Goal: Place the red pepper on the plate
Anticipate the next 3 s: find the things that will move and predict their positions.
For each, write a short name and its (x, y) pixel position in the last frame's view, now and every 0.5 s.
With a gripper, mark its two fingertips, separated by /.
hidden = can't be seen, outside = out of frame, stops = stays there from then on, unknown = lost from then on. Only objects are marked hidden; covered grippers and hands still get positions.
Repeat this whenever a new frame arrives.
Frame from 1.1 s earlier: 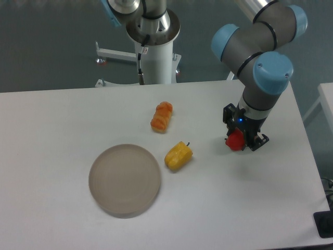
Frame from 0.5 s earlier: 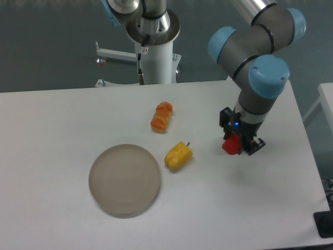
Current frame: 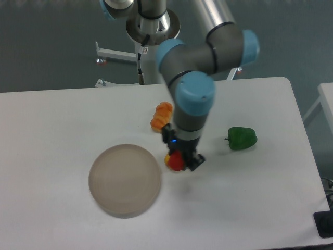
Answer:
red bell pepper: (177, 160) (143, 170) (122, 176) stops
gripper: (185, 165)/(176, 157) (140, 178)/(132, 171) (127, 181)/(118, 174) (131, 185)/(112, 167) (155, 184)/(136, 165) (199, 164)/(180, 143) (230, 151)/(213, 128)

